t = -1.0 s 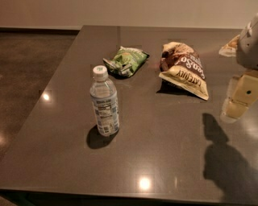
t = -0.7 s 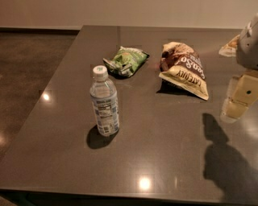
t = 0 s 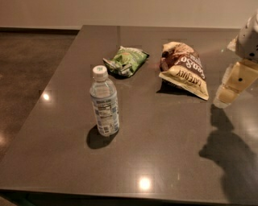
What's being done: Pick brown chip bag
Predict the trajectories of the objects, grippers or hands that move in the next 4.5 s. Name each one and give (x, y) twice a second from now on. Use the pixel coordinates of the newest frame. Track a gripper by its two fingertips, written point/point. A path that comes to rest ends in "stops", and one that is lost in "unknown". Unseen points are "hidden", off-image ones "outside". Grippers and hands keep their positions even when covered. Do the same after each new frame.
brown chip bag: (183, 69) (183, 69) (183, 69) (183, 69) (183, 69) (183, 69) (182, 69) (182, 66) (185, 62) (184, 52)
robot gripper: (219, 105)/(228, 47) (205, 91)/(226, 50) (193, 85)/(218, 53) (186, 83)/(210, 55) (180, 82)/(202, 58) (175, 82)/(194, 62) (171, 82)/(186, 70) (175, 79)/(183, 73) (180, 72)/(185, 68) (181, 61)/(186, 58)

